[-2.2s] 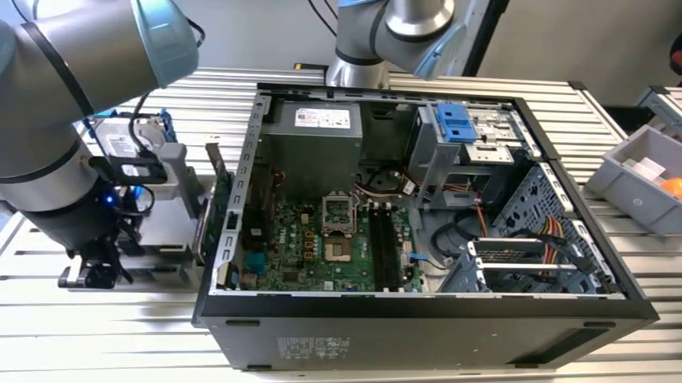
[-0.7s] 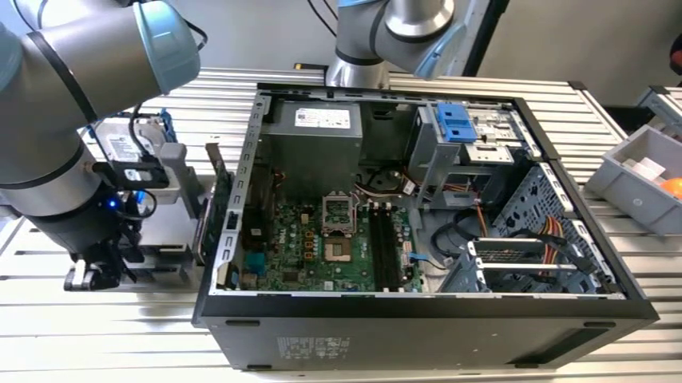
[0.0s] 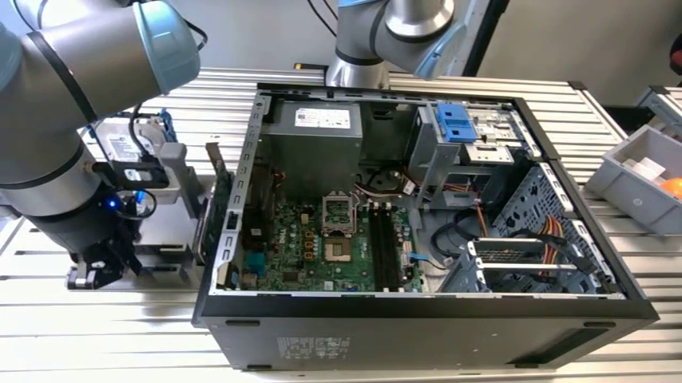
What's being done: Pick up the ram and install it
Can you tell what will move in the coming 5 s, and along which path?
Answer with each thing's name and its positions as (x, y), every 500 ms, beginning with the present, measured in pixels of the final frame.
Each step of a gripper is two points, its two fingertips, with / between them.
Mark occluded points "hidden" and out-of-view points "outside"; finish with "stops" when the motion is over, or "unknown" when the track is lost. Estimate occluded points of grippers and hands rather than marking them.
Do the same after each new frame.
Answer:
RAM stick: (125, 272) (125, 272) (124, 272) (123, 270) (121, 269) (120, 268) (119, 267) (118, 265) (116, 264) stops
gripper: (131, 271)/(131, 271) (131, 271)/(131, 271) (131, 270)/(131, 270) (130, 269)/(130, 269) (129, 268)/(129, 268) (128, 267)/(128, 267) (127, 266)/(127, 266) (126, 265)/(126, 265) (125, 263)/(125, 263) stops

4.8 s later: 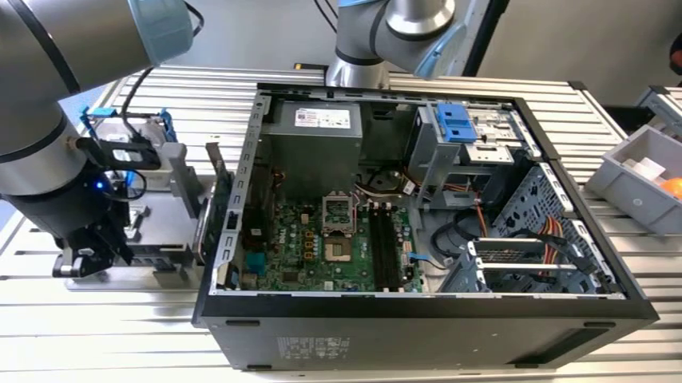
RAM stick: (114, 262) (113, 261) (113, 259) (112, 259) (111, 257) (110, 256) (109, 254) (107, 252) (106, 251) stops
gripper: (123, 261)/(123, 261) (122, 259)/(122, 259) (121, 259)/(121, 259) (120, 257)/(120, 257) (119, 256)/(119, 256) (118, 255)/(118, 255) (117, 253)/(117, 253) (115, 251)/(115, 251) (114, 249)/(114, 249) stops

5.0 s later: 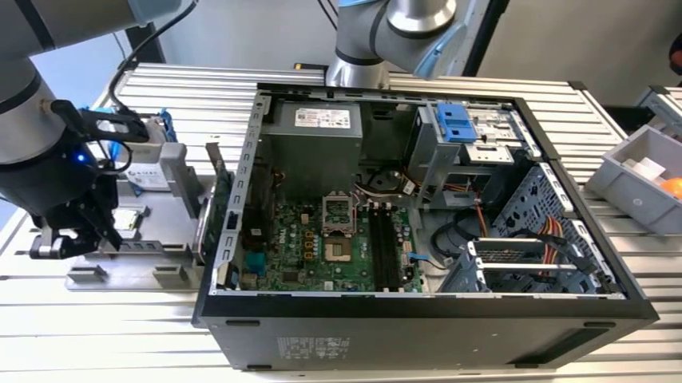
RAM stick: (103, 247) (102, 244) (100, 242) (98, 240) (96, 237) (95, 235) (94, 233) (92, 231) (91, 229) stops
gripper: (111, 245)/(111, 245) (109, 243)/(109, 243) (108, 241)/(108, 241) (106, 238)/(106, 238) (104, 236)/(104, 236) (102, 234)/(102, 234) (101, 232)/(101, 232) (99, 230)/(99, 230) (98, 228)/(98, 228) stops

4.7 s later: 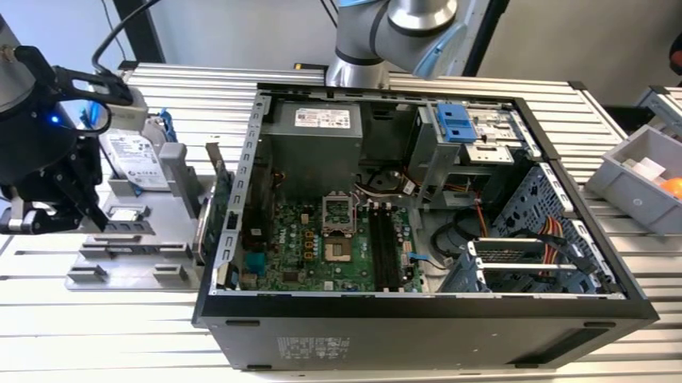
RAM stick: (90, 227) (89, 225) (88, 224) (87, 223) (87, 220) (86, 217) (85, 214) (82, 211) (78, 207) (74, 203) (71, 199)
gripper: (96, 226)/(96, 226) (95, 224)/(95, 224) (93, 222)/(93, 222) (92, 221)/(92, 221) (91, 219)/(91, 219) (88, 216)/(88, 216) (86, 213)/(86, 213) (83, 209)/(83, 209) (80, 205)/(80, 205) (77, 201)/(77, 201) (74, 197)/(74, 197)

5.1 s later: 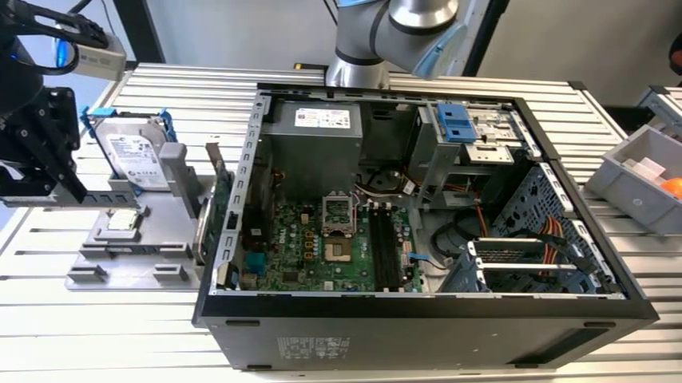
gripper: (74, 197)/(74, 197) (74, 197)/(74, 197) (73, 195)/(73, 195) (70, 191)/(70, 191) (68, 189)/(68, 189) (66, 186)/(66, 186) (65, 184)/(65, 184) (66, 184)/(66, 184) (76, 184)/(76, 184) stops

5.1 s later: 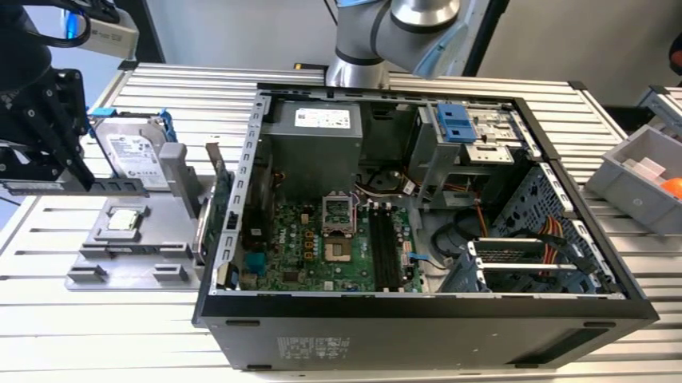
RAM stick: (76, 187) (74, 185) (74, 182) (74, 182) (78, 182) (87, 182) (99, 182) (105, 182) (112, 182) (122, 182) (133, 183)
gripper: (82, 184)/(82, 184) (81, 182)/(81, 182) (80, 179)/(80, 179) (81, 179)/(81, 179) (83, 179)/(83, 179) (94, 179)/(94, 179) (109, 179)/(109, 179) (112, 179)/(112, 179) (117, 180)/(117, 180) (130, 180)/(130, 180) (141, 180)/(141, 180)

